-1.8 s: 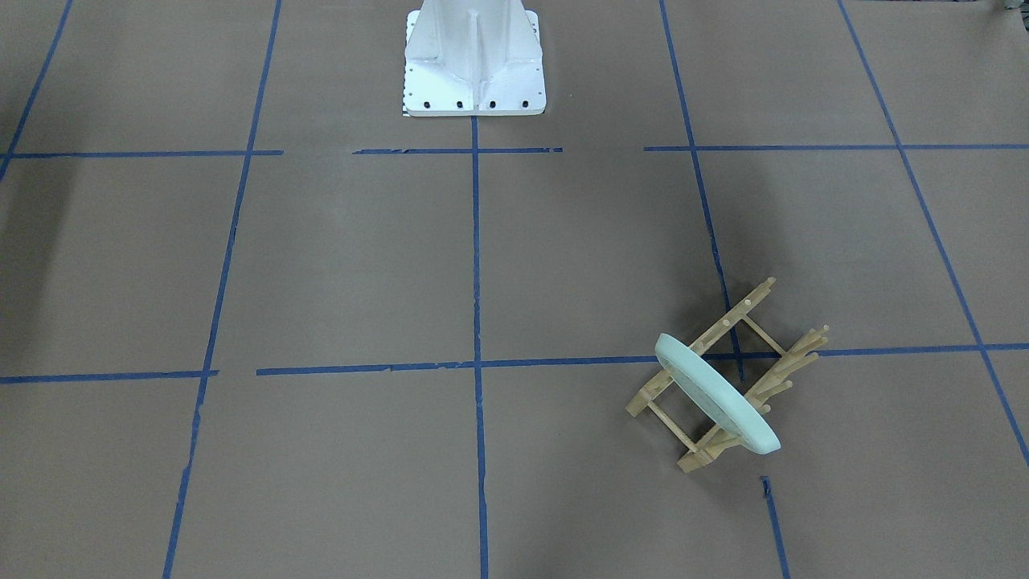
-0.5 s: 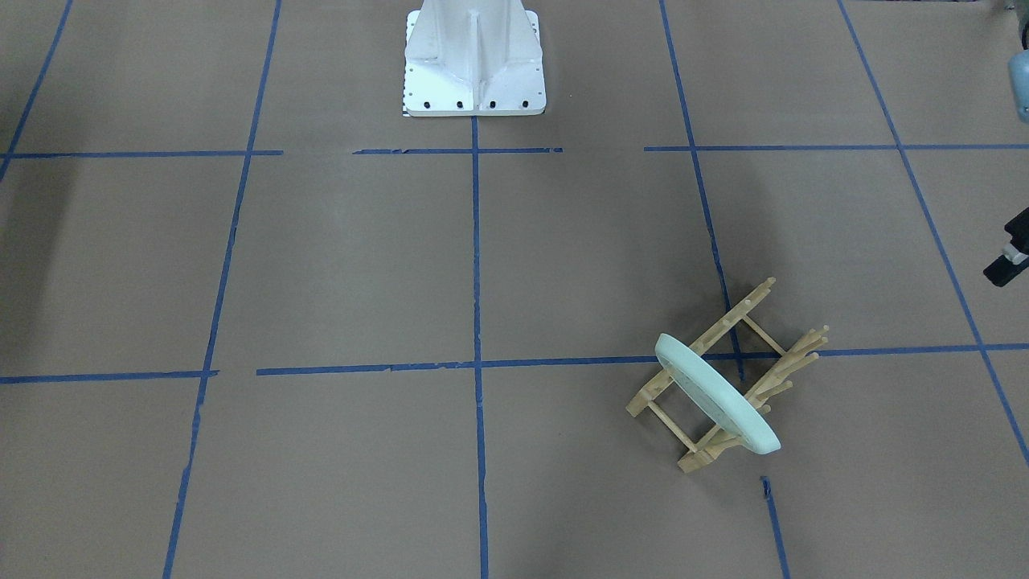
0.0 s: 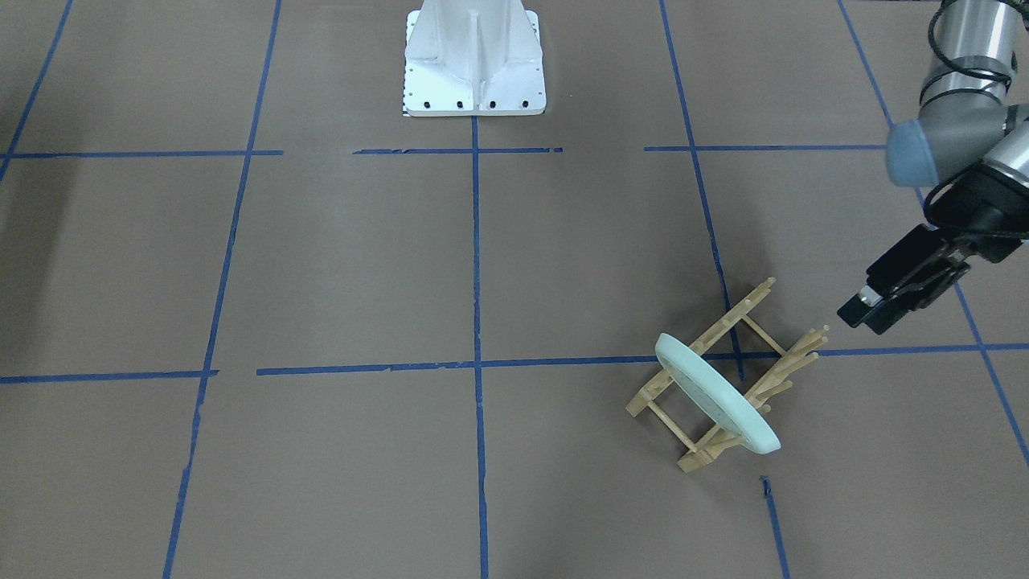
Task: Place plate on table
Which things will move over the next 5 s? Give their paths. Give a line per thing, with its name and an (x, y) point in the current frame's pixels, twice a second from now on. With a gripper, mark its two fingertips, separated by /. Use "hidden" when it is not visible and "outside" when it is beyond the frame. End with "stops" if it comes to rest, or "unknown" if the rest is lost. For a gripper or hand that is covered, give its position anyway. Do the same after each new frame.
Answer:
robot's left gripper: (872, 329)/(846, 320) (747, 350)/(727, 347) (721, 363)/(705, 363) (711, 376)/(701, 377) (704, 379)/(700, 379) stops

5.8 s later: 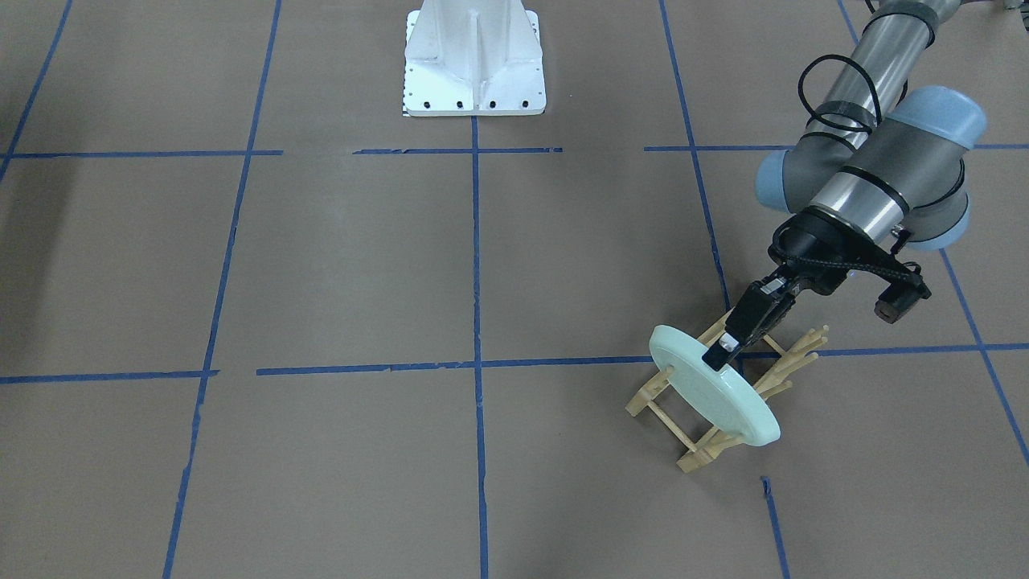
pale mint green plate: (714, 384) (727, 378) (746, 356) (772, 307) (781, 264) (689, 252) (614, 246) (597, 262) (584, 270) stops
robot's left gripper: (708, 367)/(708, 367) (719, 354)/(718, 354) (764, 344)/(764, 343) (833, 298)/(833, 297) (776, 217)/(776, 216) (630, 205)/(628, 205) (547, 226)/(545, 226) (537, 247)/(536, 247) (531, 250)/(529, 250) (543, 243)/(501, 234) (589, 247)/(522, 235)

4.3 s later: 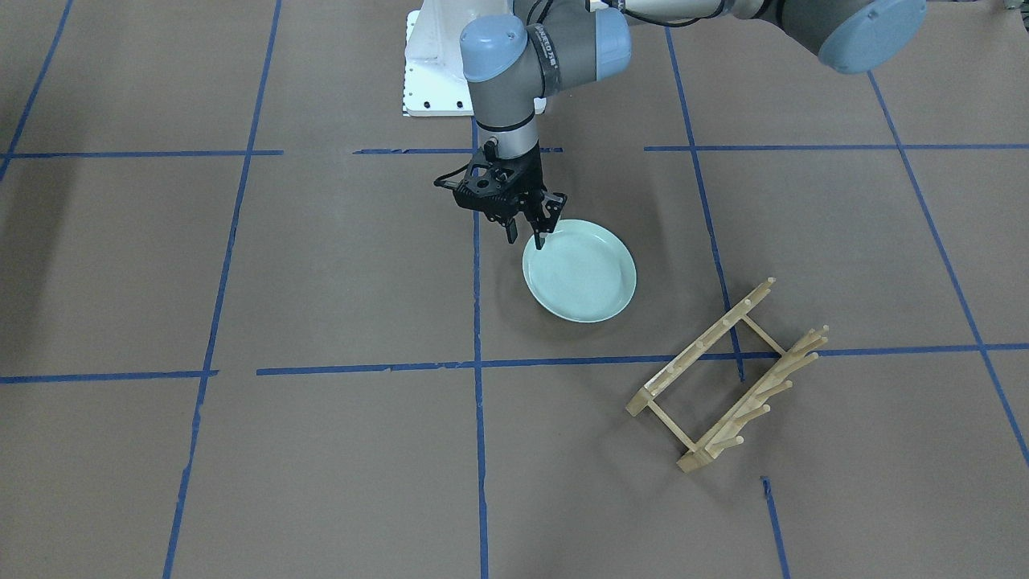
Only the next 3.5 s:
robot's left gripper: (537, 248)/(514, 243) (555, 239)/(497, 226) (697, 271)/(620, 258) (1010, 287)/(925, 269) outside outside outside outside

